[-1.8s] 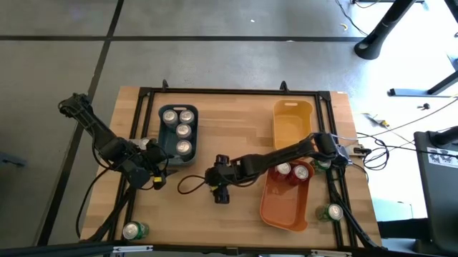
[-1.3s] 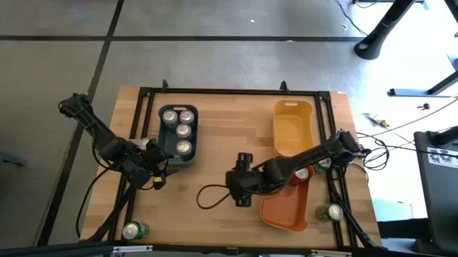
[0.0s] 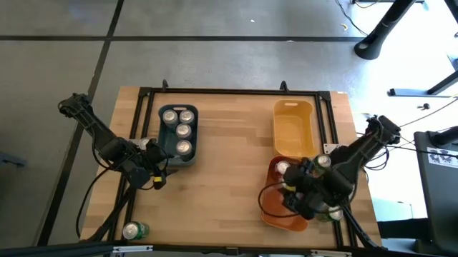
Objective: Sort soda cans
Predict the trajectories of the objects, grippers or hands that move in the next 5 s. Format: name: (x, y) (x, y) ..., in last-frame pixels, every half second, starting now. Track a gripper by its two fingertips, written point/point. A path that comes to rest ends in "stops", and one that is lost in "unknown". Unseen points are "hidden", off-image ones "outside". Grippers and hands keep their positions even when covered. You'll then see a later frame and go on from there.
red can: (288, 186) (294, 191) stops
robot's left gripper: (175, 157)/(178, 170) (175, 157)/(178, 170) (175, 157)/(178, 170) (175, 157)/(178, 170) (175, 157)/(178, 170) (178, 155)/(180, 169) (150, 126)/(163, 140) (146, 132)/(159, 145) (146, 132)/(156, 146) (141, 137)/(150, 151) (144, 139)/(150, 152)
robot's right gripper: (279, 188)/(285, 175) (286, 198)/(293, 186) (288, 194)/(296, 184) (291, 199)/(302, 184) (288, 191)/(298, 173) (265, 171)/(277, 155) (248, 158)/(260, 142) (243, 160)/(252, 143) (240, 161)/(250, 144) stops

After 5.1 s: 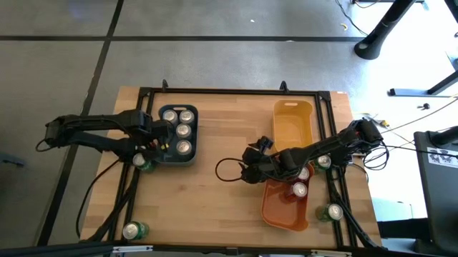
silver can: (185, 150) (189, 149) (194, 148) stops
red can: (152, 143) (159, 139) (166, 136) (177, 143) (194, 166) (208, 186) (211, 192) stops
robot's left gripper: (144, 139)/(150, 151) (143, 135)/(149, 147) (151, 126)/(157, 138) (168, 126)/(171, 139) (187, 151)/(187, 166) (201, 173)/(201, 188) (206, 179)/(205, 194) (212, 183)/(212, 198) (217, 184)/(217, 199) (216, 185)/(215, 202) (208, 181)/(206, 198)
robot's right gripper: (239, 162)/(249, 145) (240, 162)/(249, 145) (241, 162)/(249, 144) (237, 161)/(245, 143) (233, 168)/(241, 149) (230, 191)/(234, 173) (223, 196)/(223, 195) (223, 196)/(223, 196) (223, 197)/(223, 196) (223, 205)/(224, 199) (220, 197)/(226, 180)

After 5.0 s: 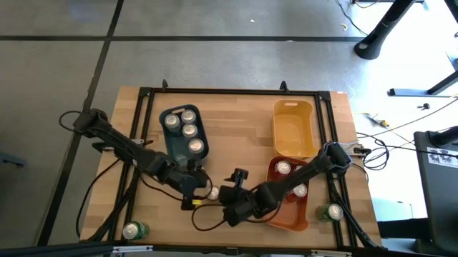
red can: (213, 194) (213, 194) hidden hidden hidden hidden hidden hidden hidden (276, 189) (274, 186)
robot's left gripper: (208, 181)/(206, 198) (193, 171)/(192, 189) (190, 170)/(190, 188) (185, 176)/(184, 194) (183, 178)/(182, 195) (184, 179)/(183, 196) (185, 178)/(184, 196) stops
robot's right gripper: (220, 197)/(226, 180) (209, 198)/(215, 178) (207, 202)/(214, 181) (206, 199)/(213, 180) (206, 199)/(214, 182) (207, 197)/(214, 182) (219, 192)/(225, 179) (248, 184)/(257, 171) (273, 188)/(283, 176) (270, 191)/(280, 181) (268, 187)/(278, 178)

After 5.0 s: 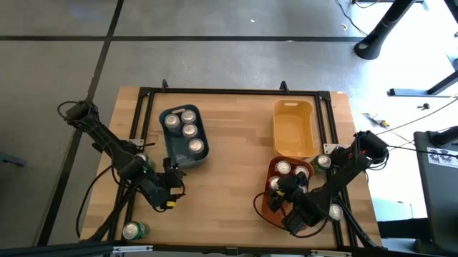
dark blue bin: (184, 136) (184, 136) (184, 136) (184, 136) (187, 129) (192, 117) (195, 109) stops
silver can: (173, 124) (173, 124) (173, 124) (173, 123) (177, 116) (185, 102) (188, 94) stops
silver can: (189, 119) (189, 119) (189, 119) (189, 118) (193, 111) (200, 100) (204, 93) stops
silver can: (190, 133) (190, 133) (190, 133) (190, 132) (193, 125) (199, 113) (202, 106) stops
silver can: (197, 148) (197, 148) (197, 148) (197, 147) (198, 140) (202, 128) (204, 120) stops
robot's left gripper: (187, 176)/(186, 194) (186, 176)/(186, 193) (183, 161)/(188, 177) (187, 158)/(190, 167) (188, 154)/(188, 154) (191, 138)/(191, 138) (193, 128)/(193, 128) (194, 125)/(194, 131) (188, 123)/(191, 133) (185, 127)/(188, 137) (187, 127)/(191, 136)
robot's right gripper: (268, 187)/(278, 178) (269, 189)/(283, 177) (261, 183)/(274, 169) (252, 184)/(263, 169) (250, 185)/(261, 170) (246, 181)/(257, 166) (245, 177)/(256, 163) (245, 176)/(256, 161) (275, 164)/(282, 148) (304, 165)/(308, 148) (316, 166)/(319, 149)

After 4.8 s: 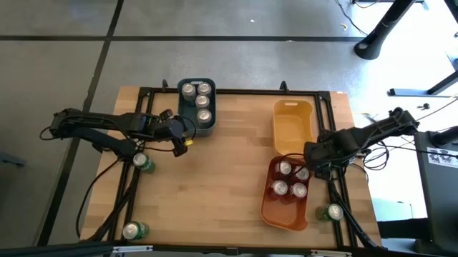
robot's right gripper: (315, 166)/(317, 149) (321, 170)/(323, 153) (322, 170)/(323, 154) (319, 169)/(321, 153) (317, 171)/(320, 156) (318, 171)/(320, 157) (318, 170)/(321, 158) (318, 168)/(323, 157) (313, 163)/(317, 153) stops

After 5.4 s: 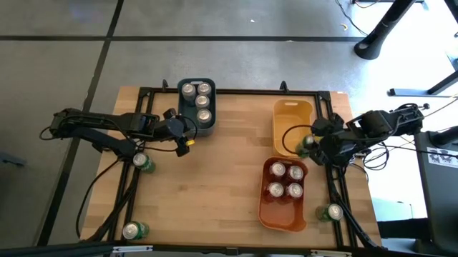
red-orange bin: (283, 194) (283, 194) (283, 194) (283, 194) (283, 194) (283, 194) (283, 194) (276, 194) (269, 195) (259, 192) (248, 186)
red can: (276, 172) (276, 172) (276, 172) (276, 172) (276, 172) (276, 172) (276, 172) (272, 172) (268, 171) (260, 168) (250, 163)
red can: (291, 193) (291, 193) (291, 193) (291, 193) (291, 193) hidden hidden hidden (279, 194) (271, 192) (258, 189)
green can: (306, 146) (303, 131) (299, 119) stops
robot's left gripper: (190, 126)/(194, 136) (190, 126)/(194, 136) (190, 126)/(194, 136) (190, 127)/(194, 136) (190, 127)/(194, 136) (191, 130)/(194, 139) (199, 145)/(202, 155) (202, 162)/(204, 172) stops
robot's right gripper: (306, 145)/(311, 136) (301, 122)/(310, 115) (295, 112)/(304, 107) (294, 109)/(305, 105) (294, 108)/(307, 102) (277, 144)/(283, 133) (270, 206)/(270, 189) (264, 201)/(266, 188) (253, 195)/(255, 184) (235, 188)/(237, 178) (222, 179)/(223, 168)

